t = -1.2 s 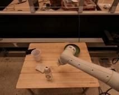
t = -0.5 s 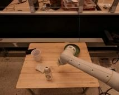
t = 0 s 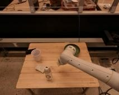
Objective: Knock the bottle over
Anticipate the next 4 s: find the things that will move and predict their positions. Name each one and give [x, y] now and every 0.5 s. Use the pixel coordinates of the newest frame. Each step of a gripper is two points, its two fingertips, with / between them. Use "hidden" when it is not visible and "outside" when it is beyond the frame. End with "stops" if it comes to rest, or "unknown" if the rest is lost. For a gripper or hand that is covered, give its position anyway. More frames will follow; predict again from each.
small white bottle: [48, 74] [48, 74] [48, 74] [48, 74] [48, 74] [48, 74] [48, 74] [48, 72] [46, 65]
robot's right gripper: [63, 63]/[57, 65] [63, 63]/[57, 65] [63, 63]/[58, 66] [62, 69]/[61, 70] [61, 78]/[60, 79] [57, 87]/[56, 87] [52, 90]/[51, 90] [45, 78]/[45, 79] [49, 63]/[48, 63]

